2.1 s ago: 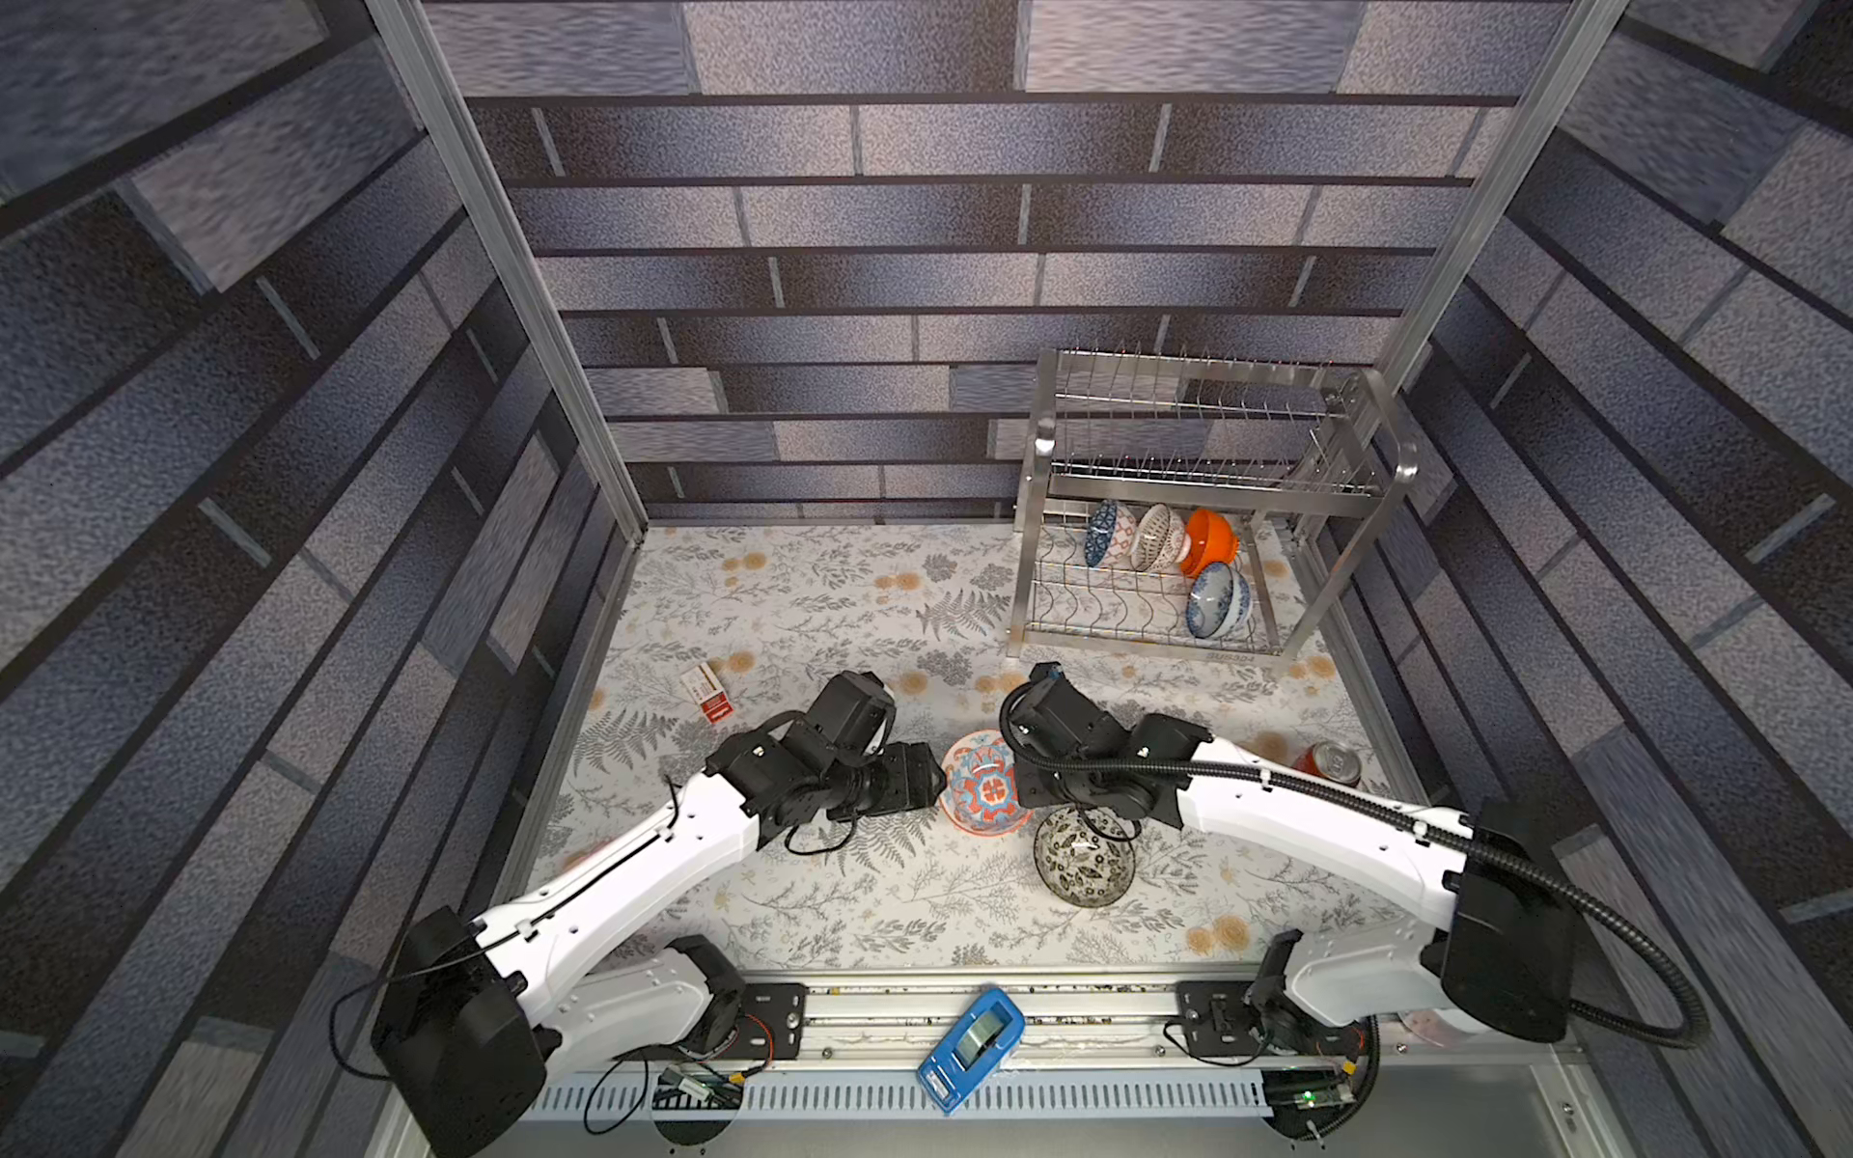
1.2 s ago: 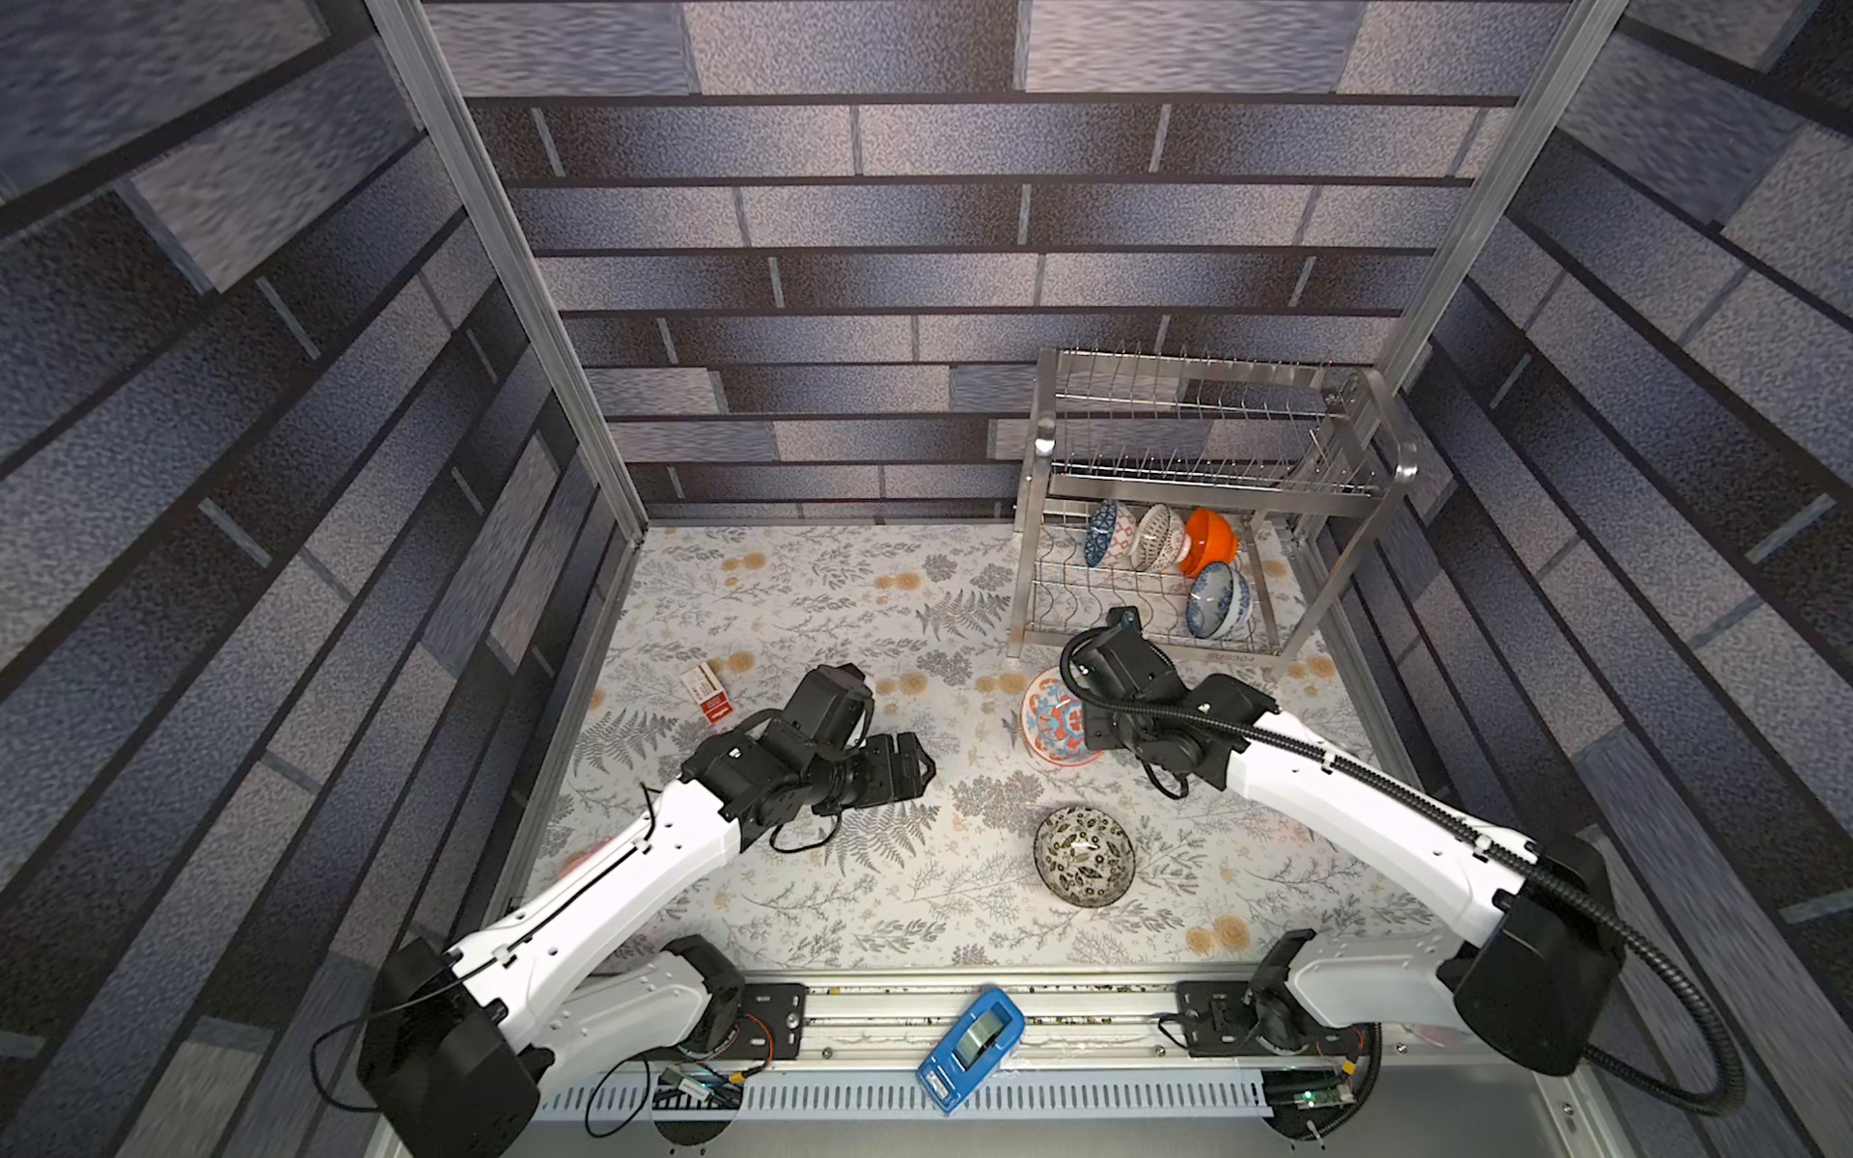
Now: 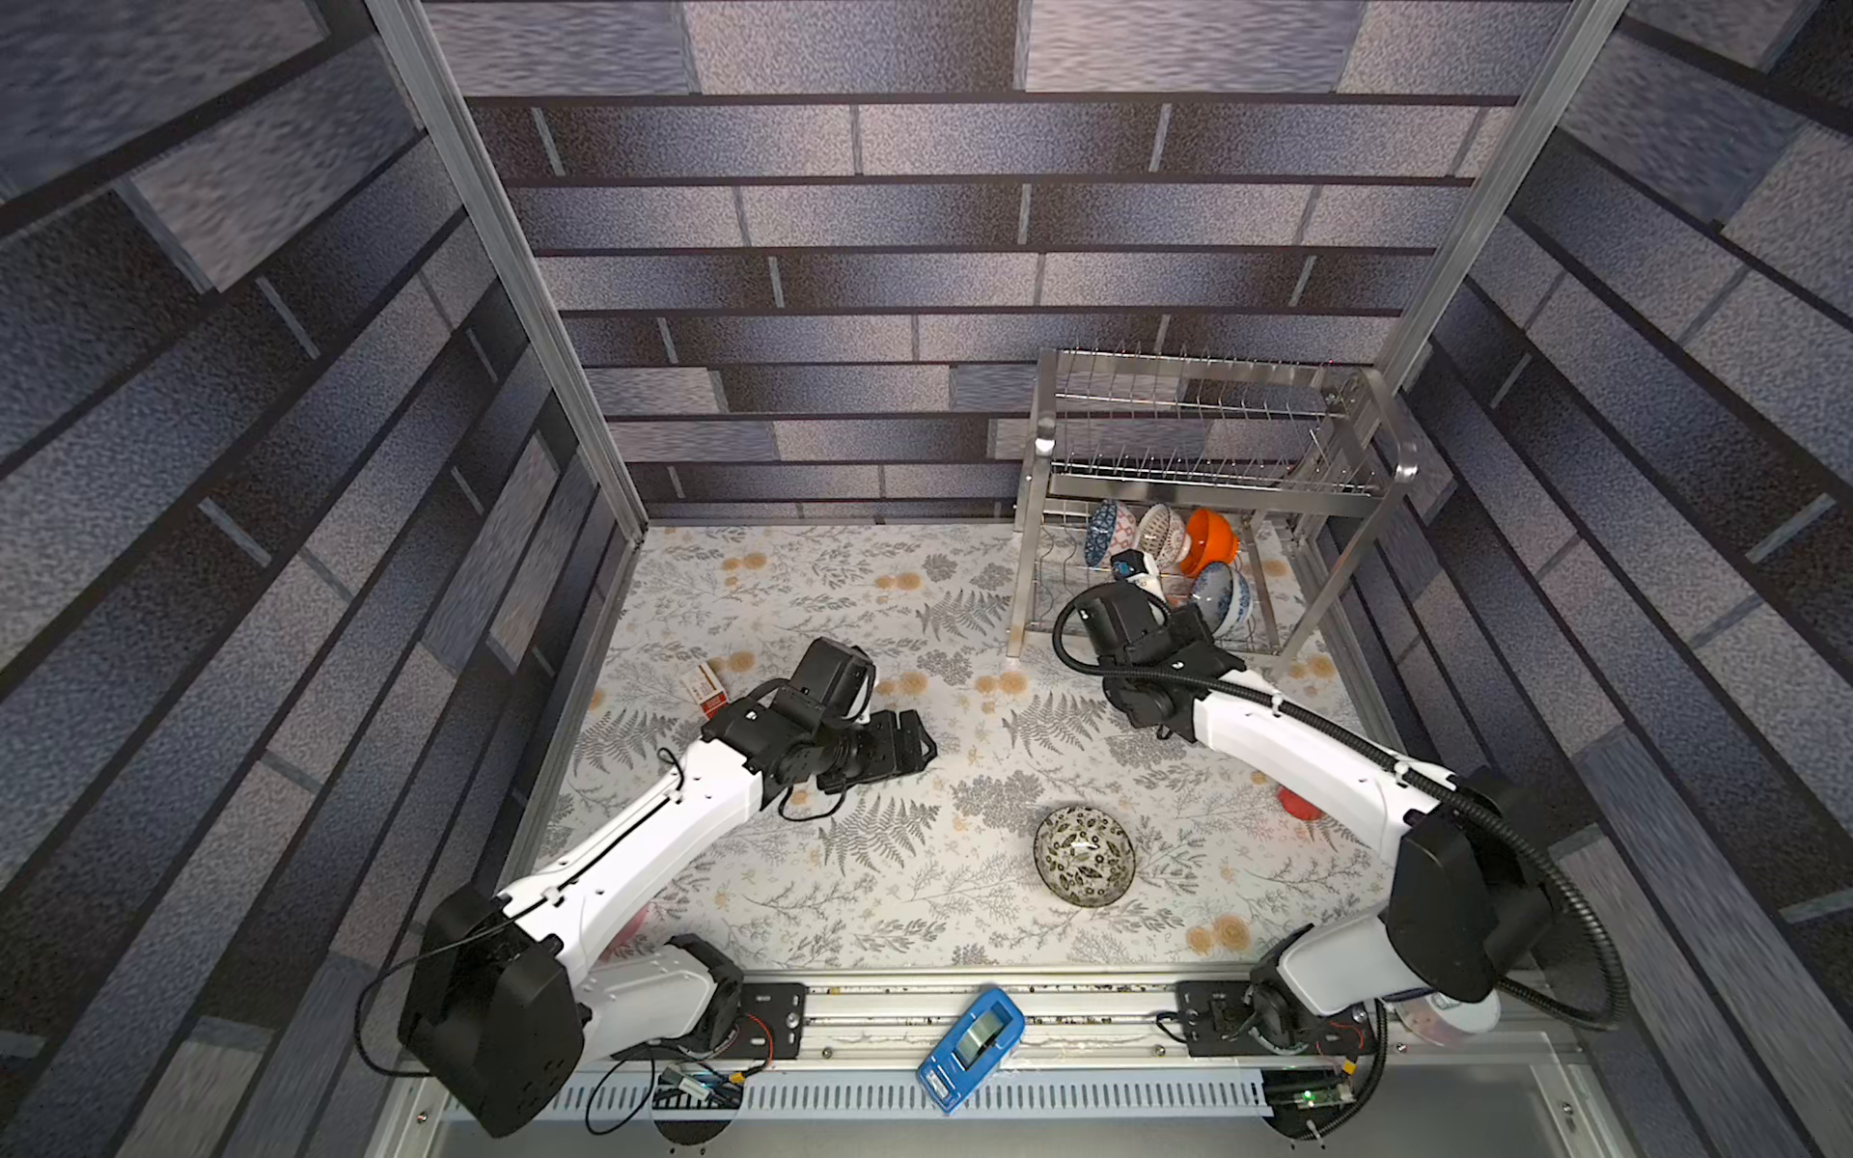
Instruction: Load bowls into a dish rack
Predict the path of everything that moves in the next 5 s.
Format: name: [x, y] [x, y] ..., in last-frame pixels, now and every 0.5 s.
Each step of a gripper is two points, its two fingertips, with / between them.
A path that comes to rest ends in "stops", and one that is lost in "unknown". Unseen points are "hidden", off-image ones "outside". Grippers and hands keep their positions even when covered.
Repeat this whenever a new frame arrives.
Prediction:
robot's right gripper: [1188, 617]/[1192, 616] [1188, 605]/[1191, 604] [1191, 593]/[1194, 592] [1191, 580]/[1193, 579] [1195, 573]/[1198, 572] [1189, 571]/[1191, 570] [1193, 569]/[1196, 567] [1191, 574]/[1193, 573] stops

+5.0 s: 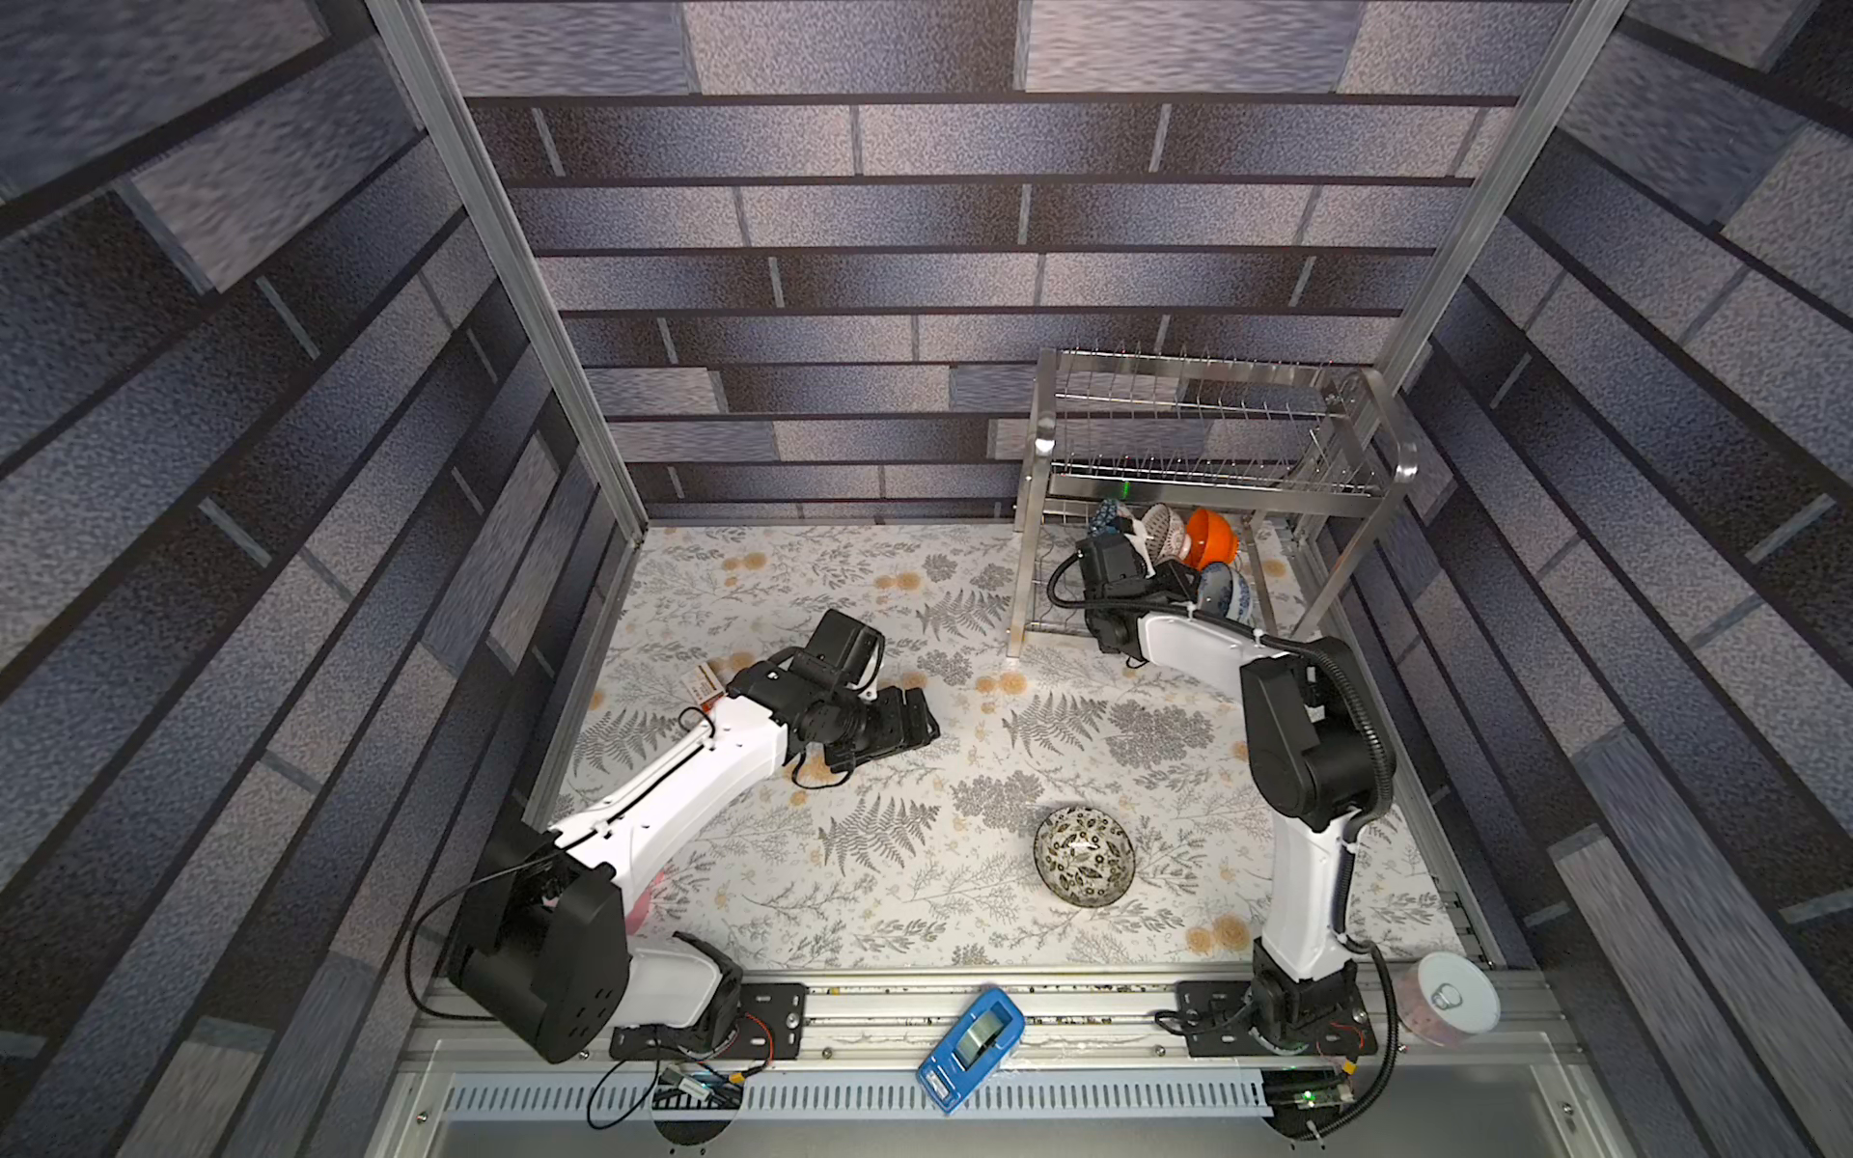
robot's left gripper: [879, 751]/[937, 732] [875, 757]/[932, 739] [871, 761]/[928, 744] [867, 767]/[923, 750] [870, 770]/[927, 755] [870, 786]/[928, 775] [875, 796]/[933, 790] [904, 804]/[956, 805] [988, 820]/[1027, 828] [1029, 842]/[1057, 850] [1029, 843]/[1048, 849]
robot's right gripper: [1182, 582]/[1199, 573] [1173, 578]/[1200, 567] [1165, 597]/[1202, 584] [1159, 640]/[1203, 628] [1152, 662]/[1203, 656] [1142, 705]/[1198, 701] [1109, 725]/[1170, 722] [1082, 737]/[1148, 737] [1101, 754]/[1173, 763] [1121, 769]/[1193, 782] [1125, 774]/[1198, 788]

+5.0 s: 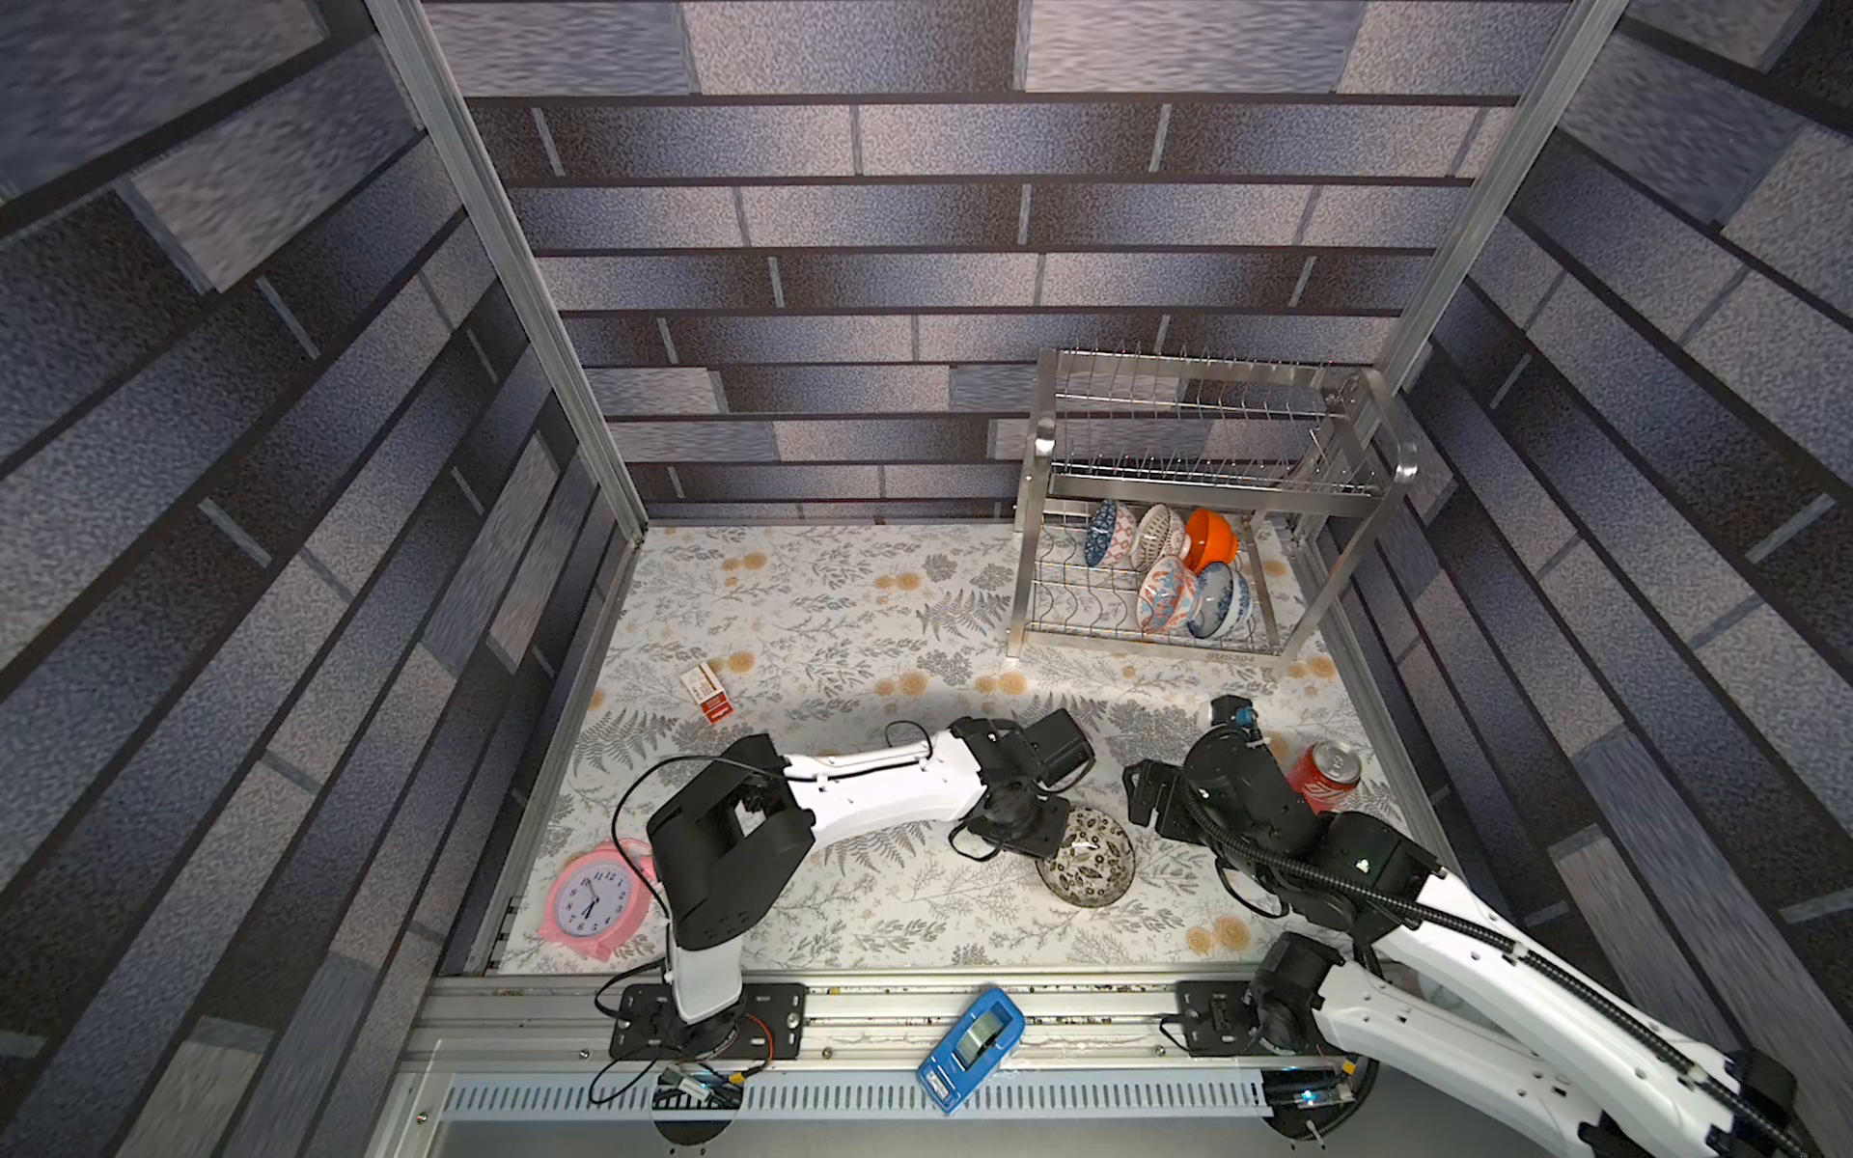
black and white floral bowl: [1086, 854] [1086, 854] [1083, 857] [1076, 847] [1056, 827] [1019, 804] [982, 793] [964, 790] stops
robot's left gripper: [1029, 843]/[1048, 849] [1035, 842]/[1044, 845] [1039, 842]/[1043, 843] [1034, 834]/[1038, 835] [1010, 816]/[1014, 816] [974, 801]/[978, 801] [933, 801]/[936, 800] [919, 798]/[922, 797] stops
robot's right gripper: [1125, 774]/[1198, 788] [1128, 774]/[1200, 788] [1129, 776]/[1201, 791] [1122, 782]/[1195, 796] [1103, 787]/[1175, 798] [1056, 773]/[1123, 776] [1003, 767]/[1061, 767] [991, 772]/[1031, 770] [993, 769]/[1013, 767] stops

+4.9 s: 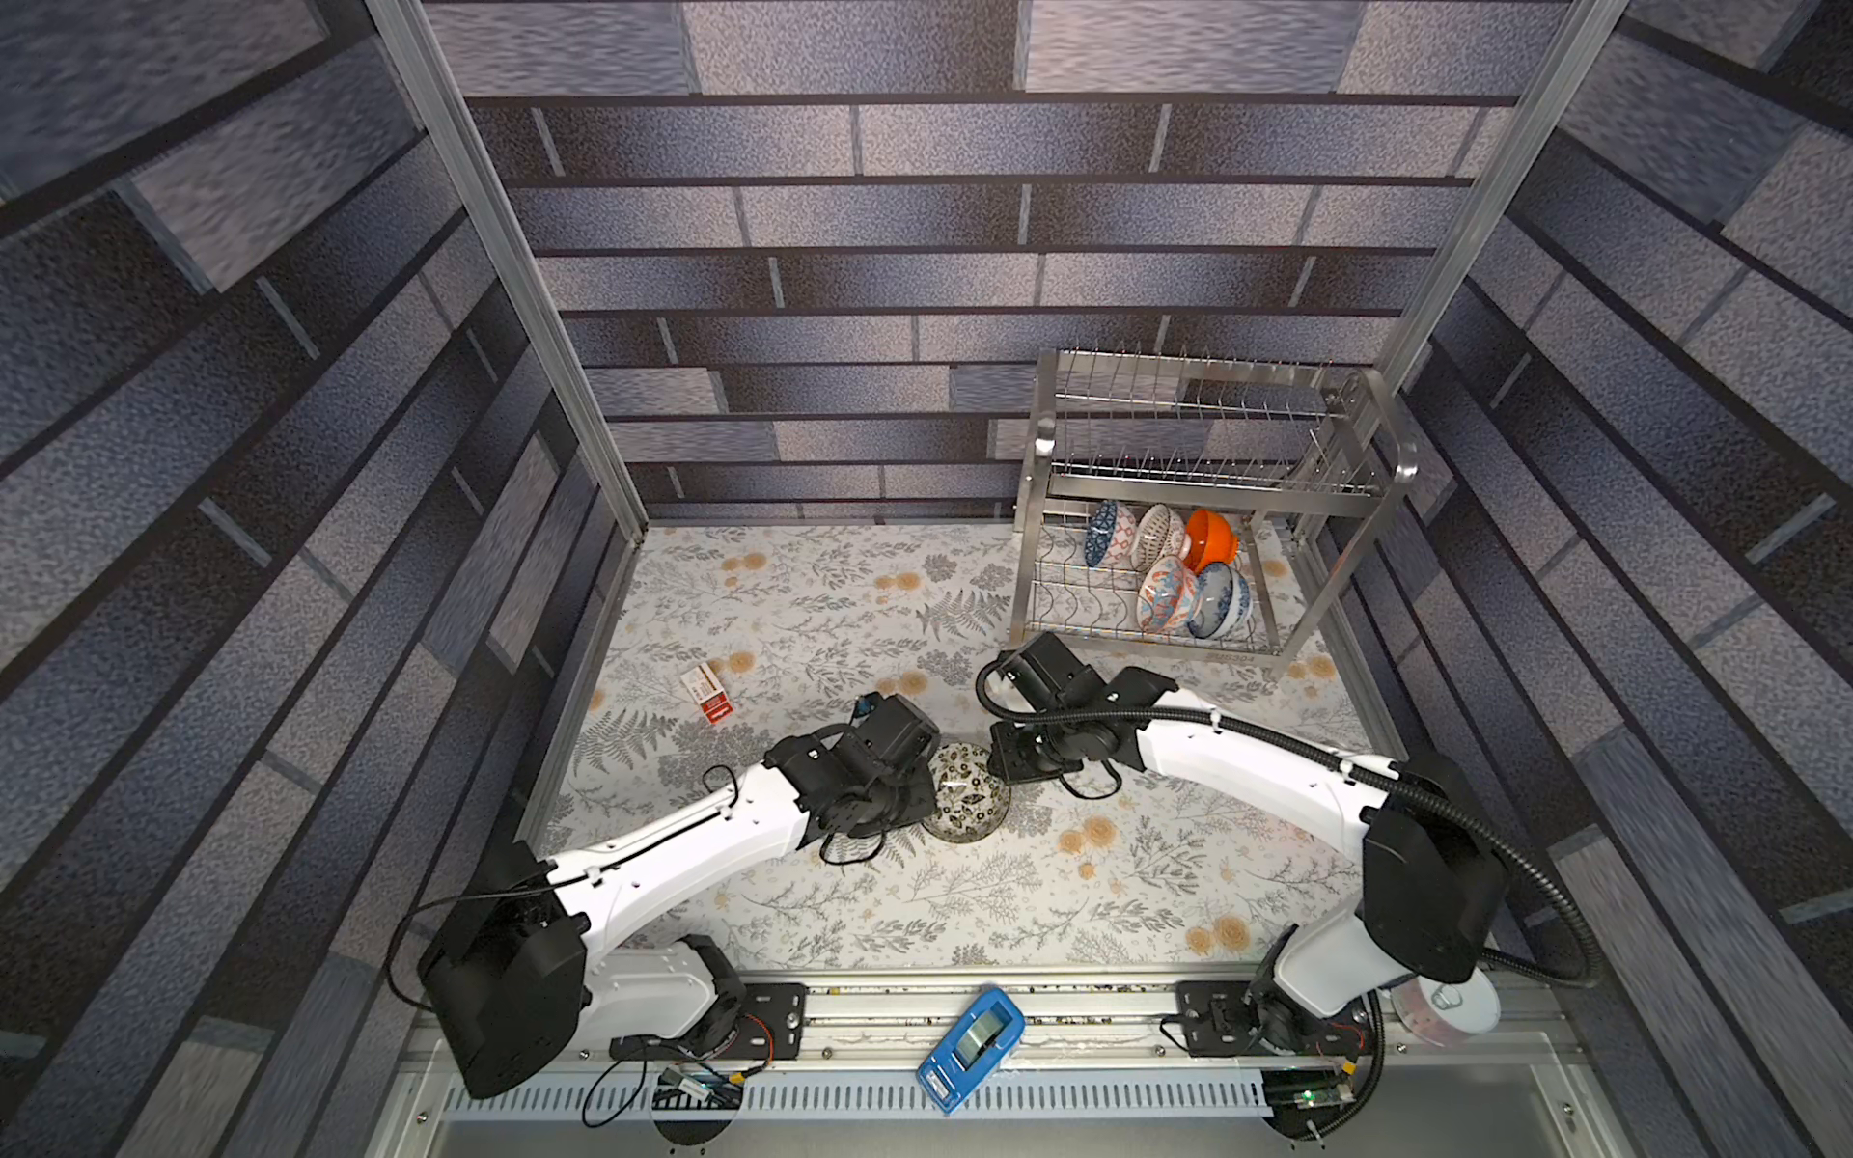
black and white floral bowl: [961, 793] [964, 796] [964, 799] [966, 797] [969, 782] [981, 746] [1024, 699] [1071, 653] [1098, 631] [1118, 617] hidden
robot's left gripper: [917, 803]/[921, 803] [920, 808]/[923, 807] [920, 808]/[924, 807] [921, 806]/[925, 805] [918, 795]/[970, 782] [903, 757]/[964, 734] [888, 736]/[943, 707] stops
robot's right gripper: [990, 768]/[1001, 765] [992, 771]/[1002, 769] [992, 774]/[1000, 772] [1000, 782]/[1003, 782] [1006, 770]/[1009, 769] [1015, 742]/[1018, 741] [1067, 692]/[1071, 692] [1117, 641]/[1121, 641] [1138, 607]/[1142, 606] [1149, 592]/[1153, 590] [1160, 587]/[1163, 585]

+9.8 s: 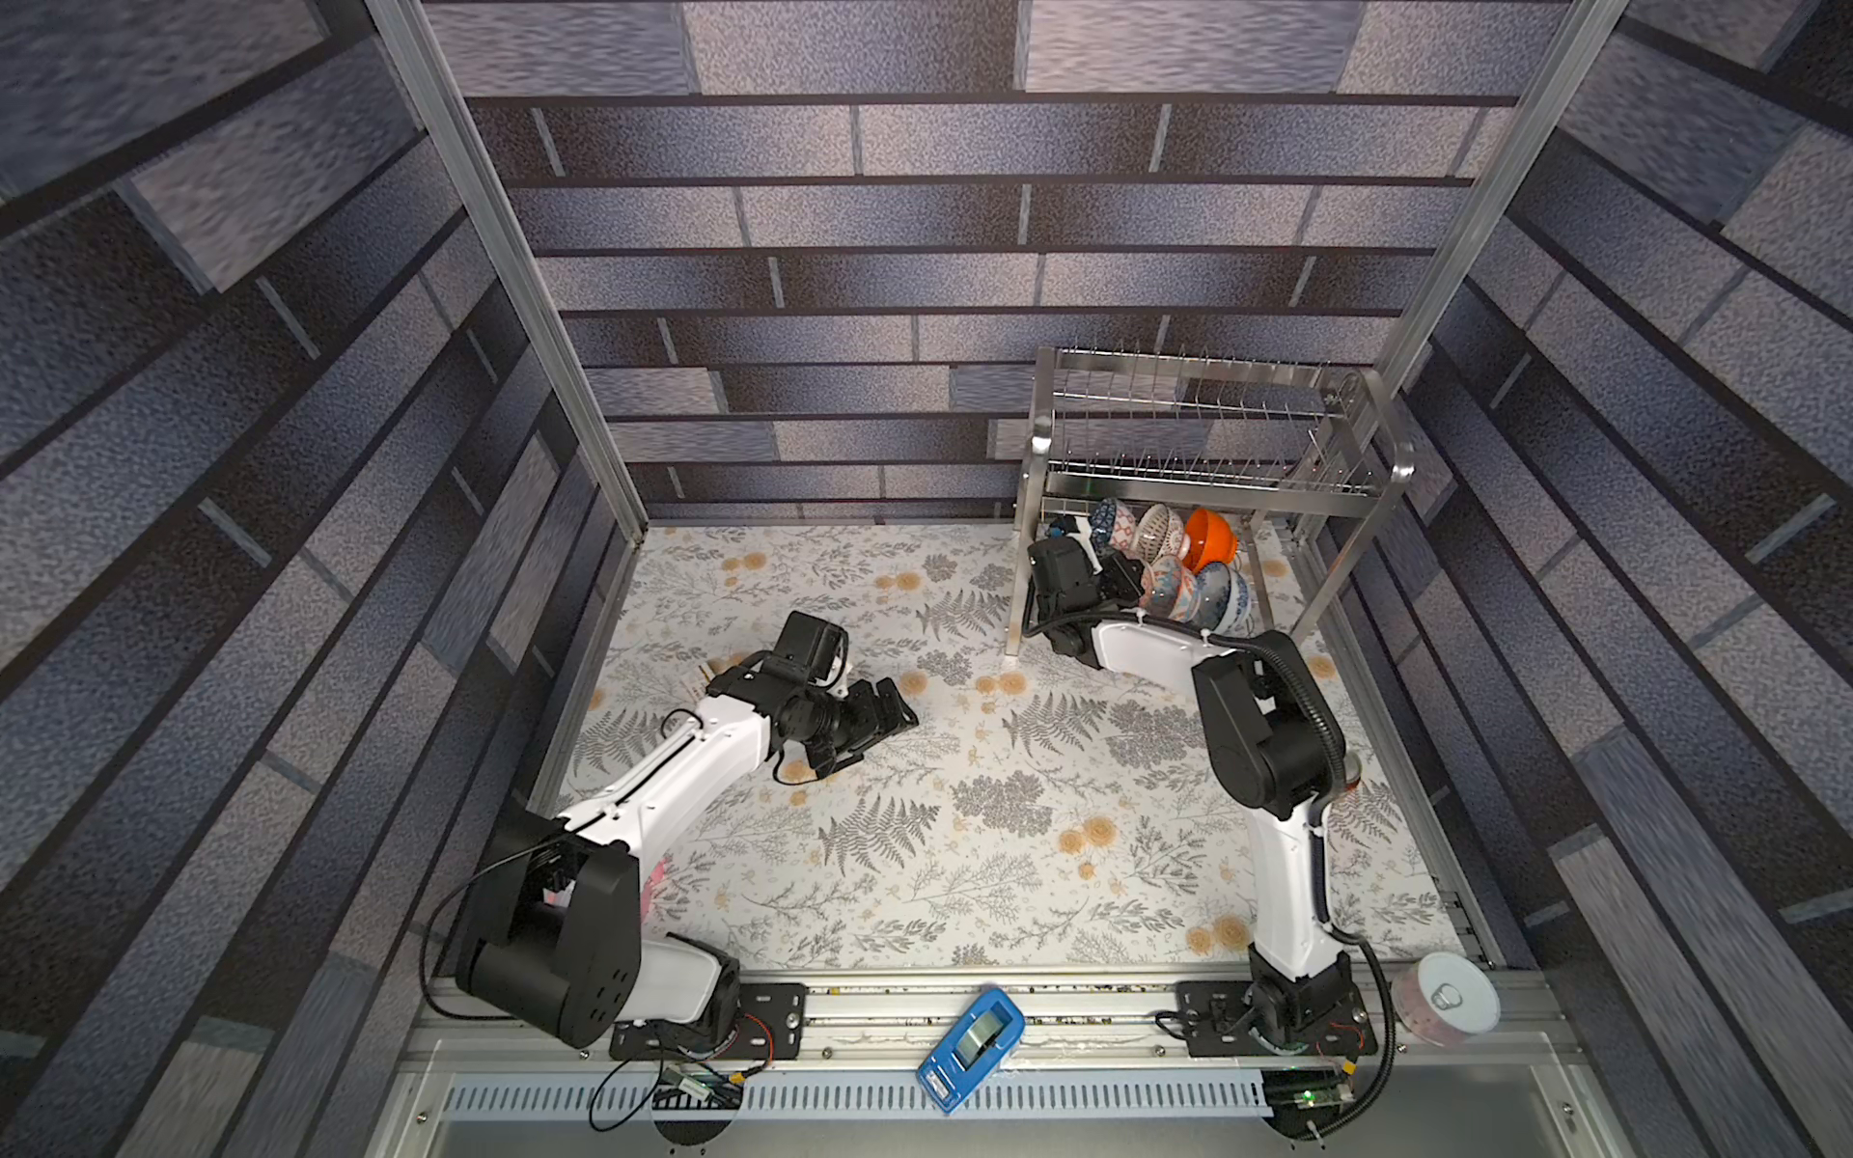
robot's left gripper: [863, 754]/[915, 721] [863, 755]/[915, 723] [863, 758]/[915, 726] [864, 758]/[916, 725] [863, 757]/[915, 725] [862, 760]/[914, 727] [861, 761]/[913, 729] [859, 762]/[911, 730] [860, 763]/[912, 730] [844, 758]/[899, 726] [822, 775]/[877, 741]
robot's right gripper: [1134, 567]/[1136, 565] [1132, 568]/[1134, 566] [1125, 573]/[1130, 570] [1124, 578]/[1132, 573] [1122, 583]/[1132, 575] [1120, 587]/[1134, 574] [1115, 592]/[1135, 574] [1112, 602]/[1140, 578] [1108, 612]/[1146, 586] [1098, 615]/[1149, 589] [1094, 626]/[1154, 602]

